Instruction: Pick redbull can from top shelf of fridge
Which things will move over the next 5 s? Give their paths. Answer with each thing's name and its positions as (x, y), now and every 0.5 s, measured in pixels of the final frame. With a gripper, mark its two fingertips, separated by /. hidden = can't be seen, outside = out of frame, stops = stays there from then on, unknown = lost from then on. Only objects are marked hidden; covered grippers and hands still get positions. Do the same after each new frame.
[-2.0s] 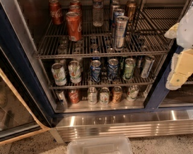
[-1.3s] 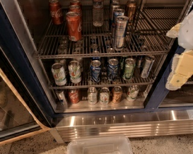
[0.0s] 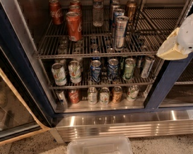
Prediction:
robot gripper with yellow fingers: (157, 55)/(158, 53) (157, 53)/(157, 51) (156, 50)/(157, 48) (157, 44)/(157, 42) (157, 42)/(158, 41) (155, 45)/(158, 38) (151, 53)/(160, 32) (146, 55)/(156, 26) (140, 57)/(153, 20) (140, 50)/(148, 26) (140, 44)/(144, 33)

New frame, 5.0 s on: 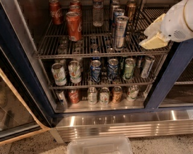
robot gripper with yellow fingers: (140, 44)/(144, 33) (134, 43)/(140, 31) (128, 43)/(135, 29) (123, 42)/(132, 27) (122, 43)/(132, 25) (121, 44)/(132, 24) (119, 48)/(136, 18) (117, 52)/(140, 12) (116, 52)/(142, 12) (114, 52)/(139, 14) (111, 52)/(136, 15)

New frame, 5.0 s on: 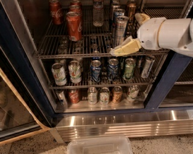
robot gripper with yellow fingers: (111, 52)/(136, 15) (108, 50)/(139, 18) (106, 48)/(141, 20) (103, 46)/(140, 18) (99, 44)/(138, 16) (98, 42)/(138, 15) (99, 40)/(141, 16) (100, 39)/(143, 17) (100, 39)/(142, 18) (100, 39)/(141, 19) (99, 38)/(139, 19)

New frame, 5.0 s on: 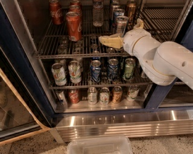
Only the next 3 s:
silver Red Bull can: (120, 33) (120, 33) (120, 33) (119, 33) (119, 33) (123, 32) (127, 32)
robot gripper with yellow fingers: (99, 38)/(139, 19) (100, 36)/(136, 20) (106, 32)/(130, 22) (110, 29)/(127, 24) (110, 29)/(127, 24) (113, 29)/(131, 22) (116, 28)/(136, 21)

